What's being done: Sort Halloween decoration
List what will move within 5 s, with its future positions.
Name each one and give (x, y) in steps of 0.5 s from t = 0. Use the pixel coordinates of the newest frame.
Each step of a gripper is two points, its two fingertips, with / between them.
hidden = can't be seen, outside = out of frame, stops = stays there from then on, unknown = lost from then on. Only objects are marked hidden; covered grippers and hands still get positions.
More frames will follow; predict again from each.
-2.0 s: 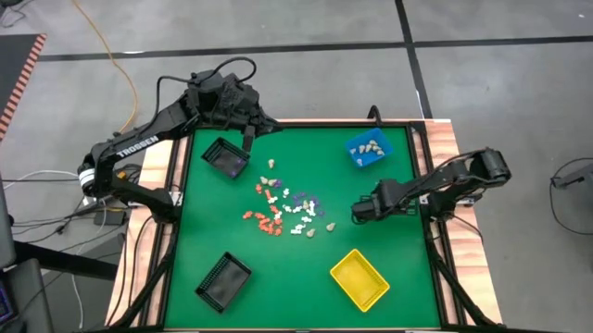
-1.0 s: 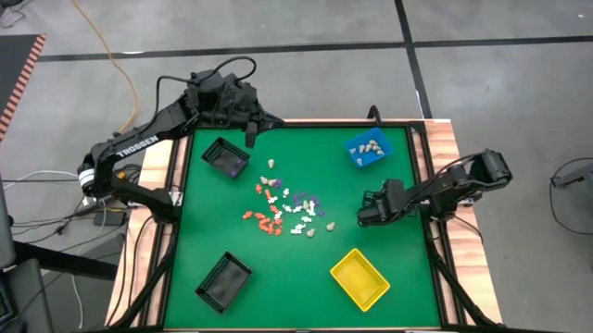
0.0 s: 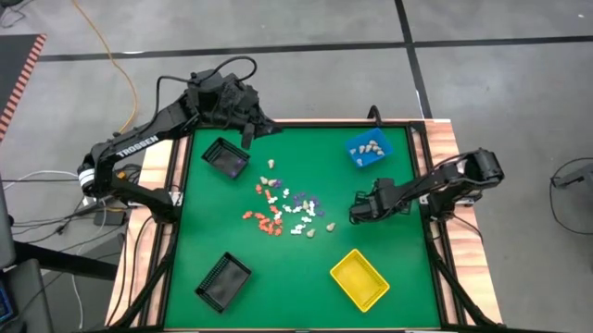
robot's left gripper: (282, 127)/(282, 127) (271, 122)/(271, 122) (228, 103)/(228, 103) (201, 106)/(201, 106) (192, 106)/(192, 106) (189, 102)/(189, 102) (191, 106)/(191, 106) (191, 106)/(191, 106) (192, 109)/(192, 109) (207, 124)/(207, 124) (231, 152)/(231, 152)
robot's right gripper: (377, 201)/(378, 201) (342, 181)/(342, 181) (294, 153)/(295, 153) (243, 147)/(243, 147) (233, 155)/(235, 154) (236, 154)/(242, 149) (238, 156)/(242, 150) (243, 157)/(247, 150) (233, 164)/(235, 155) (229, 158)/(232, 150) (228, 159)/(231, 150)

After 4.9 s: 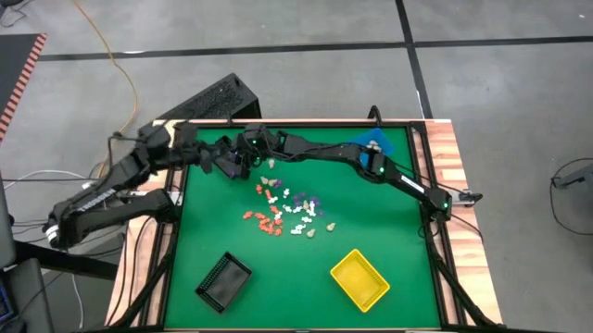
robot's right gripper: (228, 158)/(231, 150) (228, 161)/(232, 148) (225, 161)/(230, 146) (224, 162)/(228, 147) (223, 163)/(228, 148) (224, 162)/(228, 147) (228, 164)/(232, 149) (250, 188)/(252, 175) (245, 193)/(246, 178) (249, 192)/(251, 177) (250, 188)/(251, 181)

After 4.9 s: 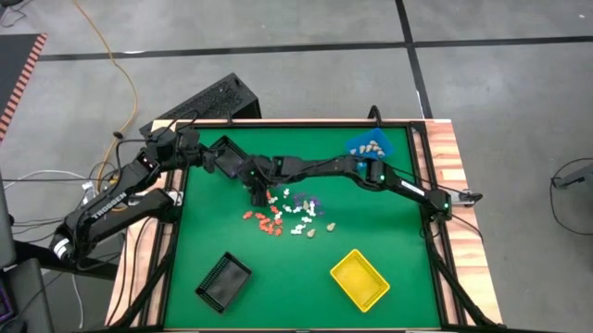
robot's left gripper: (224, 149)/(224, 149) (224, 150)/(224, 150) (224, 150)/(224, 150) (224, 149)/(224, 149) (224, 149)/(224, 149) (221, 148)/(221, 148) (219, 148)/(219, 148) (218, 146)/(218, 146) (221, 161)/(222, 164) (205, 170)/(207, 174) (202, 169)/(204, 173)
robot's right gripper: (250, 188)/(251, 180) (250, 186)/(250, 186) (235, 174)/(235, 174) (230, 153)/(230, 152) (236, 157)/(238, 148) (281, 158)/(282, 151) (325, 170)/(327, 165) (322, 205)/(324, 199) (317, 222)/(323, 209) (317, 221)/(323, 208) (320, 218)/(324, 213)

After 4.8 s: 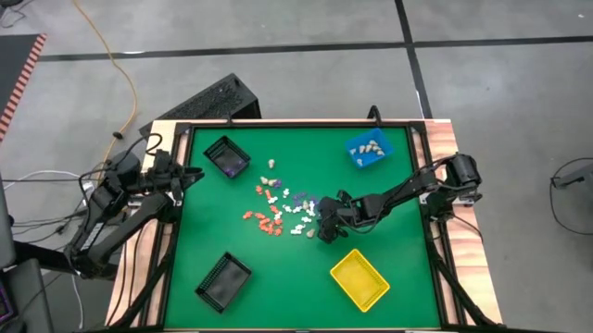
robot's right gripper: (319, 219)/(325, 211) (319, 219)/(321, 215) (317, 220)/(318, 217) (311, 218)/(312, 218) (298, 206)/(298, 205) (303, 228)/(303, 217) (307, 227)/(306, 215) (306, 222)/(306, 213) (306, 218)/(306, 217) (302, 217)/(302, 216) (295, 203)/(295, 200)

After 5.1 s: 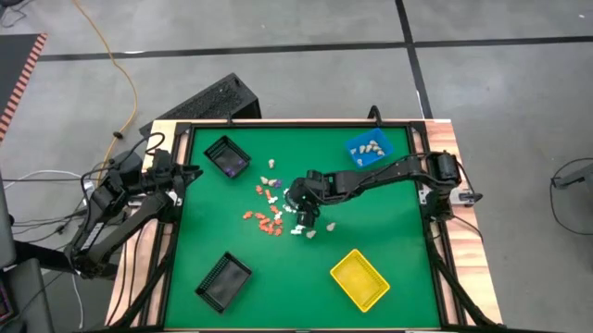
robot's right gripper: (297, 206)/(298, 200) (299, 224)/(303, 211) (302, 216)/(303, 212) (302, 214)/(302, 213) (284, 199)/(284, 199) (260, 171)/(260, 171) (233, 152)/(234, 152) (225, 157)/(226, 155) (229, 158)/(234, 150) (288, 163)/(289, 156) (320, 195)/(320, 189)

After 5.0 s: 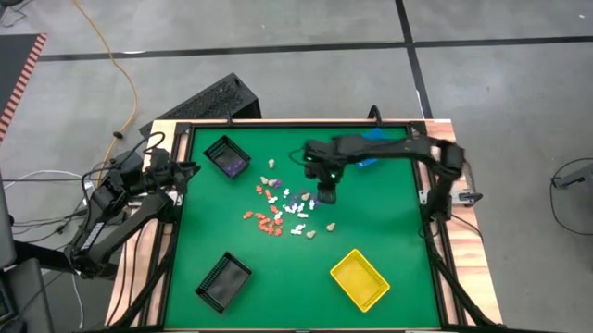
robot's right gripper: (320, 195)/(320, 189) (317, 207)/(319, 197) (316, 216)/(319, 203) (317, 209)/(318, 205) (317, 210)/(318, 209) (310, 203)/(310, 203) (311, 213)/(315, 201) (312, 211)/(315, 205) (315, 208)/(315, 208) (290, 186)/(290, 186) (254, 168)/(255, 168)

